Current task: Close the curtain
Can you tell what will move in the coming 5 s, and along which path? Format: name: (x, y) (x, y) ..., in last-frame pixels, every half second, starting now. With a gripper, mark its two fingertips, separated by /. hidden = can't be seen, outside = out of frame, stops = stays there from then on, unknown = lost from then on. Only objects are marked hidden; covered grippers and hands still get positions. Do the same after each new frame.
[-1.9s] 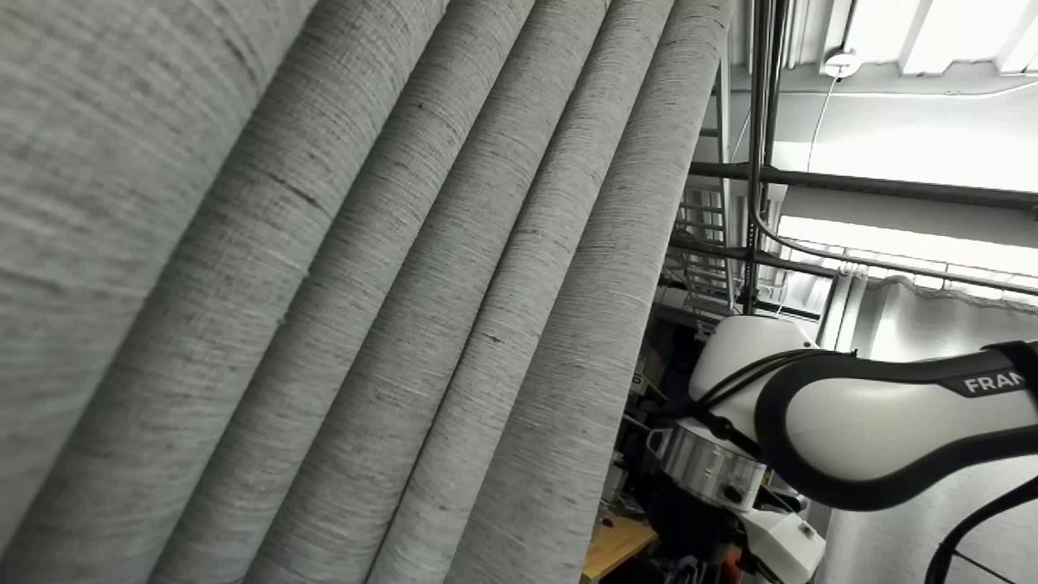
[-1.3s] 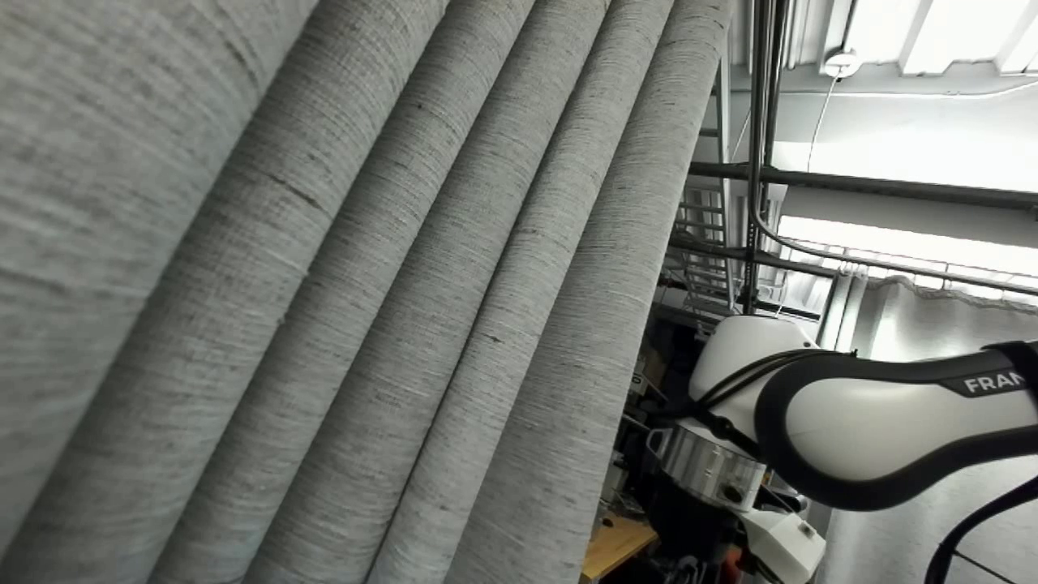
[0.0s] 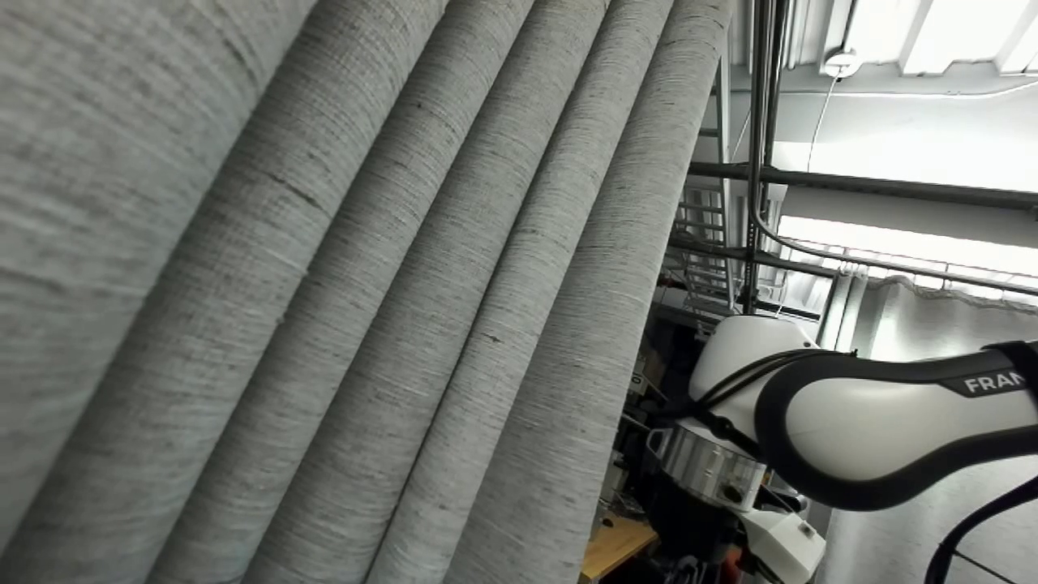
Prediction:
gripper: outside outside (592, 559)/(560, 581) (553, 500)/(529, 515) (534, 439)/(511, 448) (539, 357)/(515, 354) (560, 298)/(535, 286) (590, 254)/(564, 236) (604, 220)/(575, 195) (614, 189)/(585, 151) (599, 175)/(577, 149)

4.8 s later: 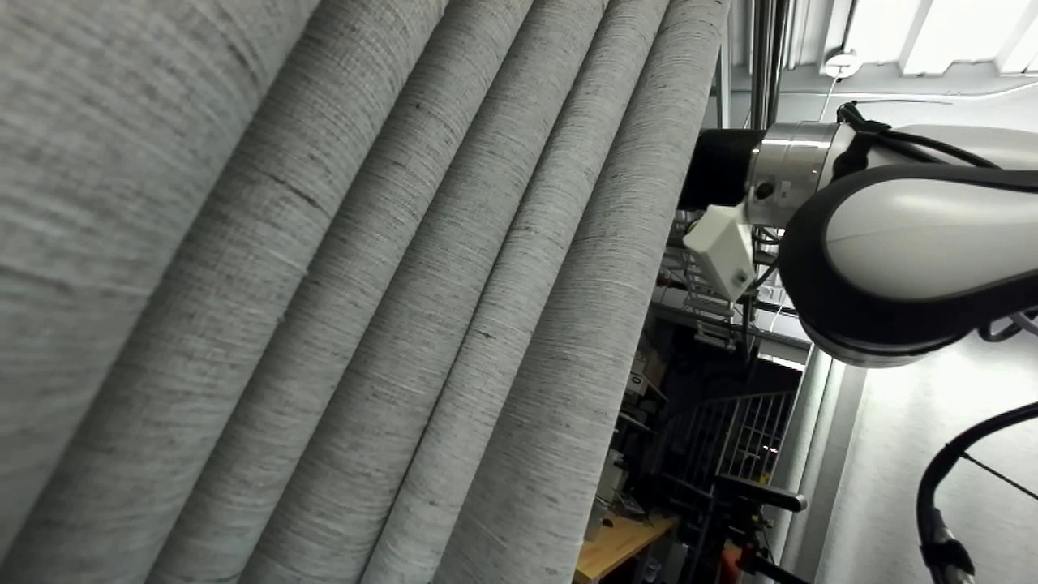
gray fabric curtain: (337, 282) (336, 282) (334, 282) (331, 281) (330, 280) (340, 280) (359, 282) (374, 285) (379, 286) stops
gripper: (609, 178)/(581, 142) (587, 177)/(576, 166) (580, 188)/(579, 187) (579, 199)/(578, 199) (612, 229)/(611, 229) (646, 266)/(645, 265) (676, 300)/(675, 300) (709, 314)/(709, 313) (735, 324)/(734, 323) (767, 339)/(767, 339) (731, 338)/(731, 338)

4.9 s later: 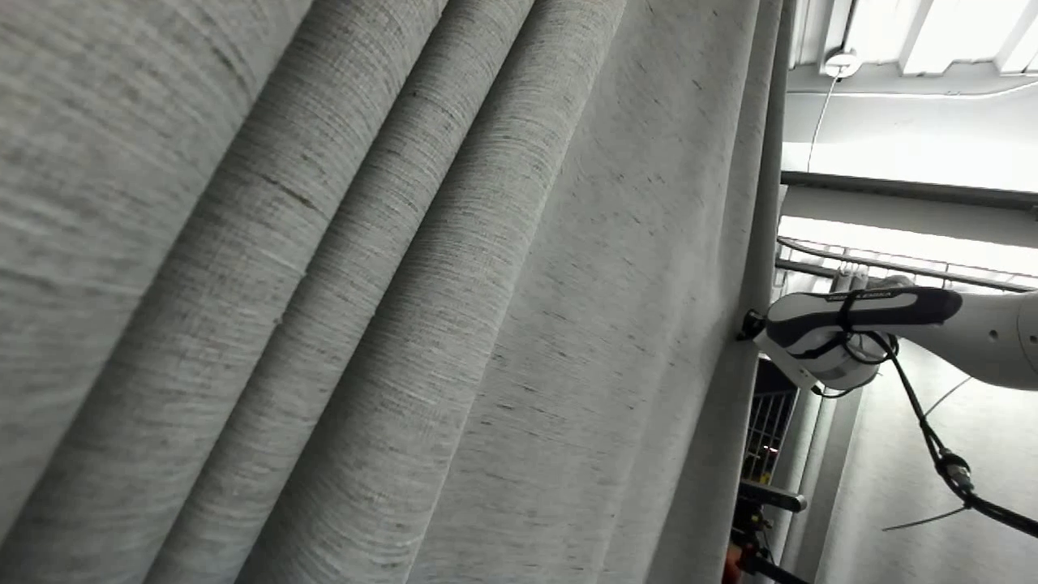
gray fabric curtain: (386, 287) (362, 283) (347, 279) (344, 277) (343, 277) (342, 277) (340, 278) (344, 279) (354, 281) stops
gripper: (740, 339)/(739, 338) (683, 332)/(682, 331) (649, 350)/(646, 346) (640, 434)/(623, 417) (622, 427)/(598, 408) (589, 405)/(564, 390) (582, 401)/(552, 391) (624, 433)/(589, 426) (640, 474)/(597, 468) stops

